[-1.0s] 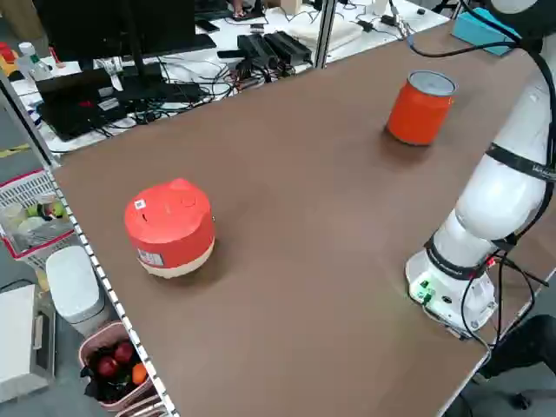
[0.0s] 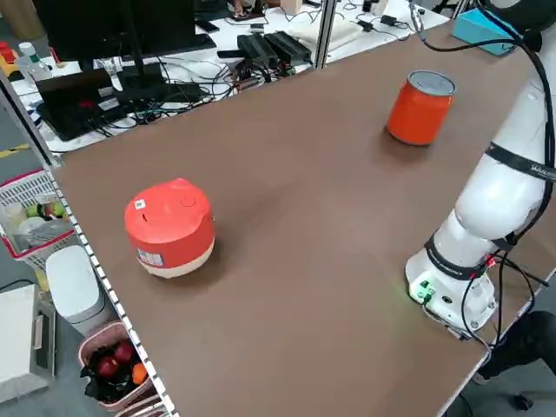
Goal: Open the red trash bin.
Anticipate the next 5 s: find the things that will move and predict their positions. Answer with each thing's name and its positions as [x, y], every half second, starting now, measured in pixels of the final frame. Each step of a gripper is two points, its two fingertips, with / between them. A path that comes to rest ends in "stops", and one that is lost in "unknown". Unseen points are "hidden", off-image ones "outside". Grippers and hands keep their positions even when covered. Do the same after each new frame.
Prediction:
black robot gripper: outside outside outside [420, 70]/[454, 70] [415, 75]/[449, 73] [411, 80]/[443, 77] [409, 83]/[441, 79] [409, 83]/[440, 79] [409, 79]/[432, 72] [408, 74]/[425, 66] outside

